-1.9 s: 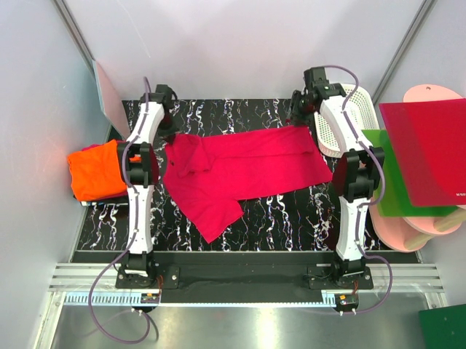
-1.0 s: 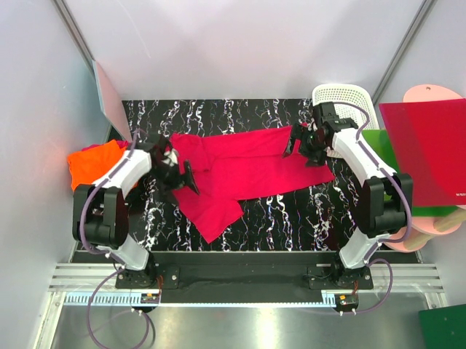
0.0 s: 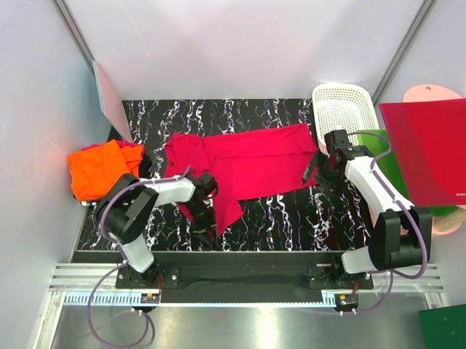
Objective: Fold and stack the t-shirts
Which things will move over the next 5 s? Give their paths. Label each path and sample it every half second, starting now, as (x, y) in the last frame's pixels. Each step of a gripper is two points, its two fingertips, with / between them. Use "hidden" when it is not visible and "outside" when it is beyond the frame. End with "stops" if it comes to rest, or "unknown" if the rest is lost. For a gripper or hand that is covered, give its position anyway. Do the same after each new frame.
red t-shirt: (236, 170) (236, 170) (236, 169) (236, 169) (236, 169) (236, 170) (236, 171) (235, 172) (234, 172) (233, 166) (232, 161)
robot's left gripper: (212, 245)/(217, 244) (197, 240)/(217, 233) (204, 241)/(204, 241) (188, 237)/(211, 231) (185, 235)/(207, 230) (200, 237)/(200, 237) (194, 236)/(194, 236) (181, 230)/(181, 230) (179, 226)/(179, 226) (183, 193)/(183, 193) (183, 165)/(183, 165)
robot's right gripper: (305, 183)/(326, 195) (308, 188)/(329, 199) (306, 188)/(327, 198) (308, 188)/(329, 198) (307, 188)/(329, 198) (307, 187)/(328, 197) (313, 189)/(334, 200) (310, 188)/(330, 200) (314, 188)/(314, 188) (309, 177)/(309, 177) (304, 164)/(304, 164)

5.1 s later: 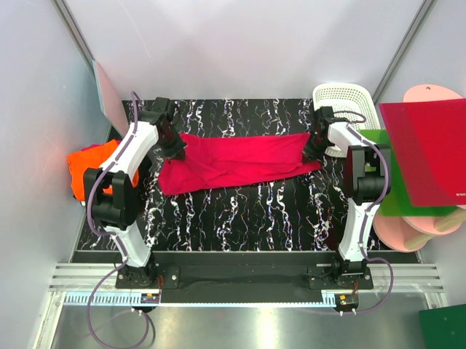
robot's left gripper: (183, 159)/(183, 159) (182, 142)/(182, 142) (176, 148)/(195, 136) (207, 159)/(207, 159) (208, 173)/(208, 173) (208, 152)/(208, 152) (203, 142)/(203, 142) (198, 156)/(198, 156) (205, 152)/(205, 152) (216, 131)/(216, 131) (204, 148)/(204, 148)
robot's right gripper: (303, 163)/(303, 163) (293, 155)/(308, 163) (291, 152)/(310, 162) (296, 152)/(296, 152) (295, 151)/(295, 151) (295, 152)/(295, 152) (295, 153)/(295, 153) (295, 155)/(295, 155) (295, 154)/(295, 154) (294, 154)/(294, 154) (292, 139)/(292, 139)

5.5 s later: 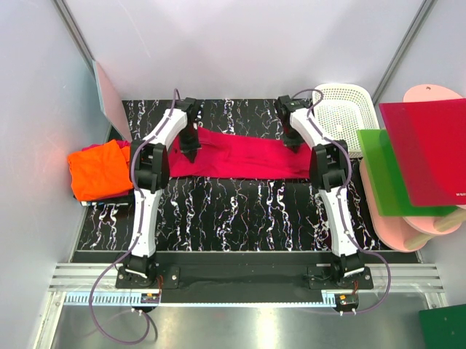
red t-shirt: (238, 156) (244, 169) (242, 172) (242, 172) (244, 171) (266, 161) (275, 162) (267, 163) (244, 160) stops
robot's left gripper: (192, 161)/(192, 161) (193, 153)/(193, 153) (192, 146)/(192, 146) (179, 155)/(179, 155) (182, 172)/(182, 172) (223, 180)/(223, 180) (271, 179)/(271, 179) (251, 185)/(251, 185) (224, 173)/(243, 167) (202, 187)/(219, 182) (173, 199)/(196, 191)
robot's right gripper: (297, 152)/(297, 152) (278, 189)/(278, 189) (269, 170)/(269, 170) (235, 136)/(235, 136) (229, 144)/(229, 144) (266, 128)/(266, 128) (286, 112)/(286, 112) (298, 109)/(298, 109) (276, 156)/(297, 162) (261, 182)/(267, 184) (218, 205)/(229, 203)

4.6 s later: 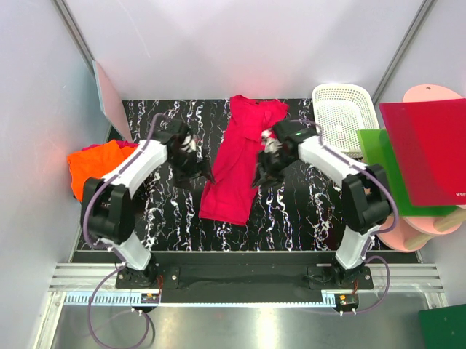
robot's left gripper: (194, 189)/(214, 182) (169, 200)/(193, 192) (135, 190)/(159, 179) (135, 195)/(159, 183) (137, 195)/(160, 184) (137, 196)/(161, 184) (138, 196)/(161, 185) (140, 197)/(162, 186) (150, 200)/(173, 191) (182, 204)/(203, 196) (202, 215)/(216, 207)
robot's right gripper: (252, 188)/(260, 190) (212, 205)/(224, 202) (203, 203)/(215, 200) (216, 208)/(216, 208) (203, 204)/(218, 201) (201, 207)/(207, 205) (206, 210)/(206, 210) (216, 210)/(216, 210) (228, 221)/(241, 217) (245, 196)/(269, 200) (249, 215)/(267, 228)

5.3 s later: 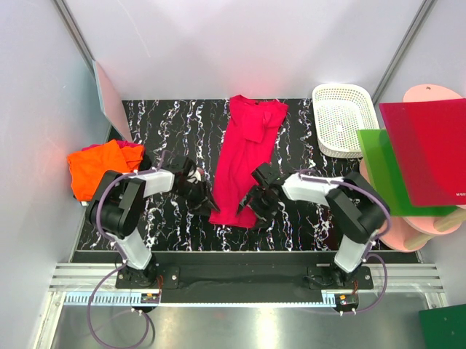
red t-shirt: (245, 161) (243, 161) (244, 164) (247, 152) (247, 151) (248, 148) (249, 145) (250, 142) stops
robot's left gripper: (213, 215)/(219, 211) (215, 218)/(215, 218) (218, 219)/(218, 219) (230, 183)/(230, 183) (234, 173)/(234, 173) (220, 171)/(237, 159) (210, 187)/(229, 177) (206, 194)/(226, 185) (204, 198)/(224, 189) (211, 189)/(230, 180) (221, 178)/(239, 169)
robot's right gripper: (238, 215)/(252, 227) (241, 224)/(241, 224) (247, 225)/(247, 225) (251, 191)/(251, 191) (257, 179)/(257, 179) (257, 171)/(257, 171) (249, 139)/(268, 145) (259, 156)/(259, 156) (247, 149)/(247, 149) (268, 136)/(269, 136) (277, 155)/(296, 166)

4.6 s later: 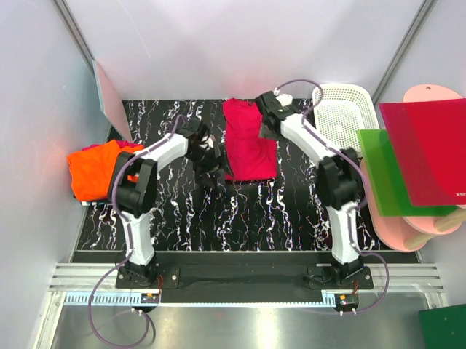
red t-shirt: (251, 140) (251, 140) (251, 140) (248, 146) (241, 158) (242, 146) (239, 146) stops
robot's left gripper: (214, 186)/(234, 177) (223, 177)/(240, 167) (235, 175)/(235, 175) (232, 184)/(232, 184) (228, 197)/(228, 197) (236, 165)/(236, 165) (227, 149)/(228, 148) (222, 139)/(223, 137) (212, 144)/(225, 127) (226, 131)/(231, 125) (200, 140)/(217, 129)
robot's right gripper: (268, 137)/(283, 140) (270, 166)/(288, 178) (264, 179)/(270, 183) (268, 188)/(268, 188) (268, 188)/(268, 188) (259, 149)/(259, 149) (253, 135)/(253, 135) (250, 125)/(250, 125) (246, 124)/(255, 128) (247, 111)/(265, 119) (258, 124)/(277, 132)

